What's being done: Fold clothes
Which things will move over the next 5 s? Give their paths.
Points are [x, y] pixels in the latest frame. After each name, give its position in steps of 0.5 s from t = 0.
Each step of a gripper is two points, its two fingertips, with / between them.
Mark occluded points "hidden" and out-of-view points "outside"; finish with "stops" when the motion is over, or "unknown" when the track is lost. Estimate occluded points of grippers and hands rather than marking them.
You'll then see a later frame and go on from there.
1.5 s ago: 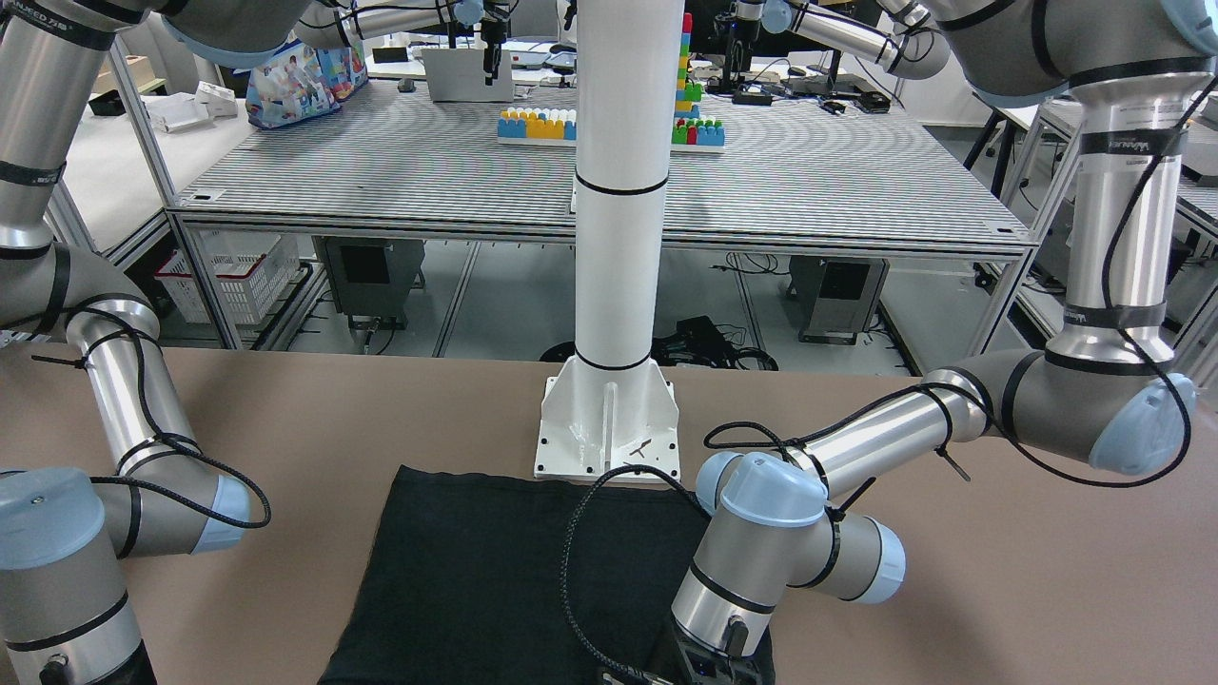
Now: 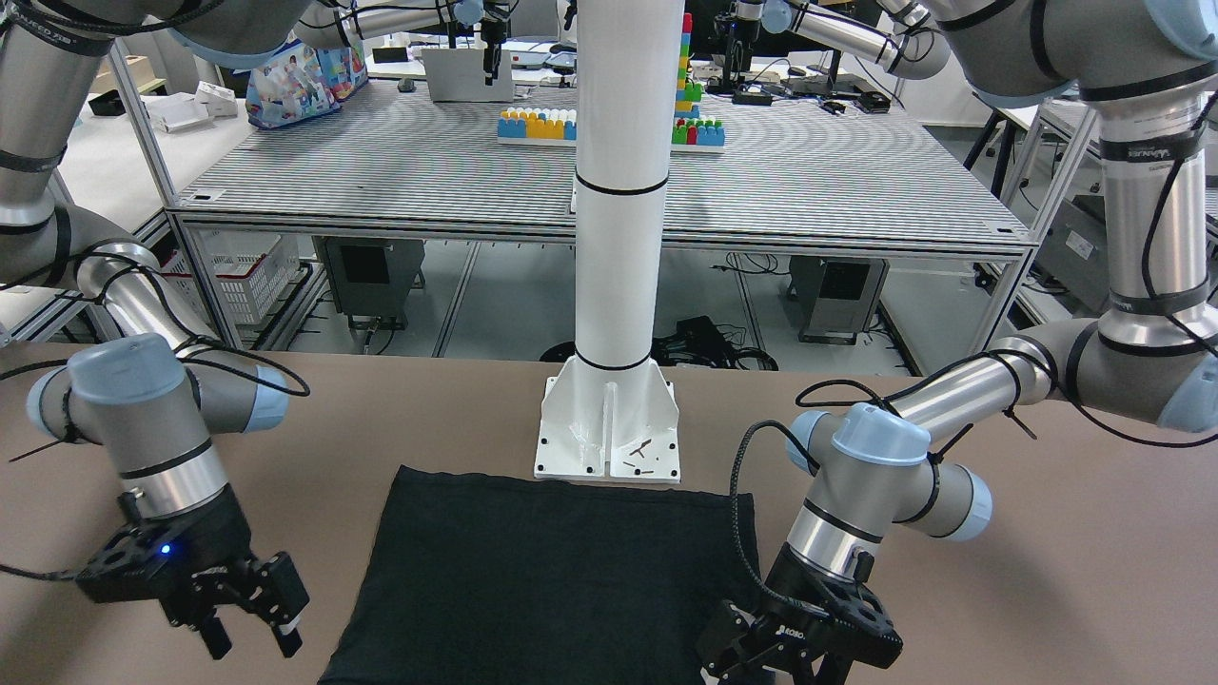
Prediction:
left gripper: [221, 655]/[291, 653] [309, 590]/[366, 593] [368, 541]/[414, 546] [368, 521]/[412, 523] [369, 500]/[410, 501] [370, 495]/[409, 495] [371, 495]/[409, 495] [371, 495]/[409, 495] [372, 488]/[410, 489] [372, 480]/[411, 482] [373, 472]/[413, 475]
right gripper: outside outside [696, 577]/[747, 587] [706, 543]/[755, 550] [717, 510]/[763, 512] [723, 500]/[766, 501] [728, 499]/[767, 499] [732, 499]/[759, 500] [734, 499]/[754, 500] stops

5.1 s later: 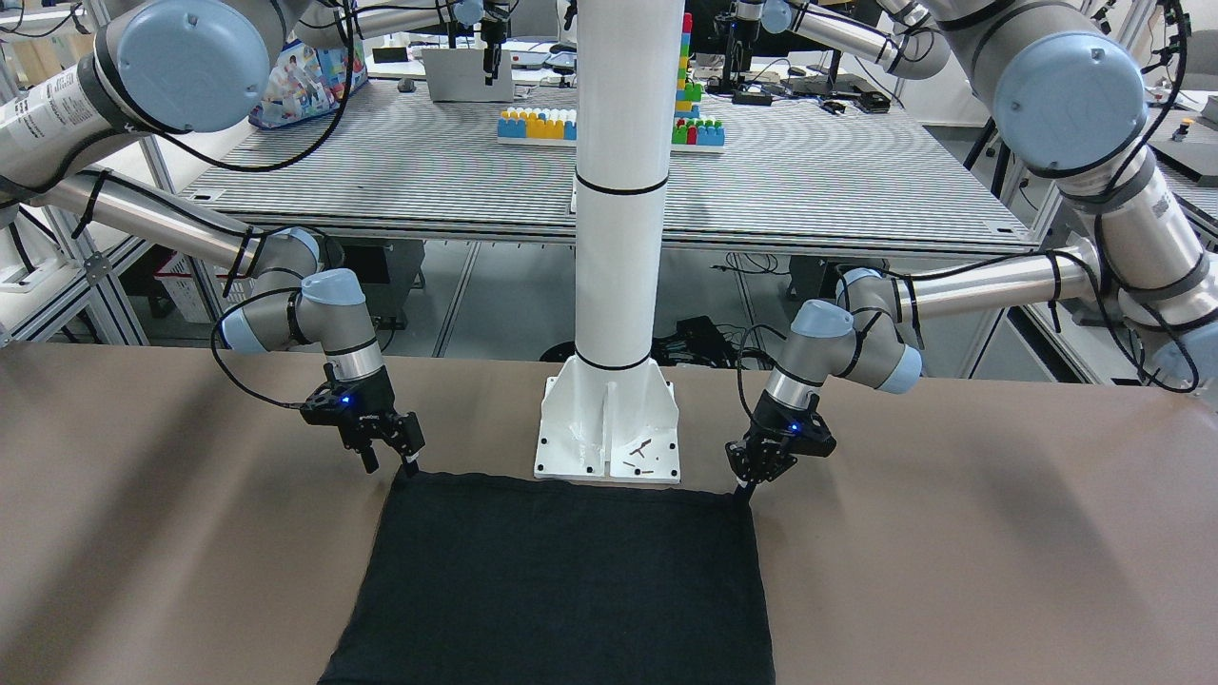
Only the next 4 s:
left gripper: [373, 470]/[413, 474] [375, 470]/[411, 474] [382, 472]/[409, 474] [392, 473]/[405, 474] [396, 474]/[403, 474] [399, 483]/[407, 482] [403, 495]/[411, 494] [412, 498]/[420, 496] [455, 424]/[461, 421]
right gripper: [738, 500]/[744, 500] [738, 500]/[744, 500] [738, 500]/[744, 500] [738, 500]/[744, 500] [738, 500]/[744, 500] [741, 517]/[747, 517] [745, 539]/[752, 541] [748, 549]/[755, 551] [746, 457]/[753, 460]

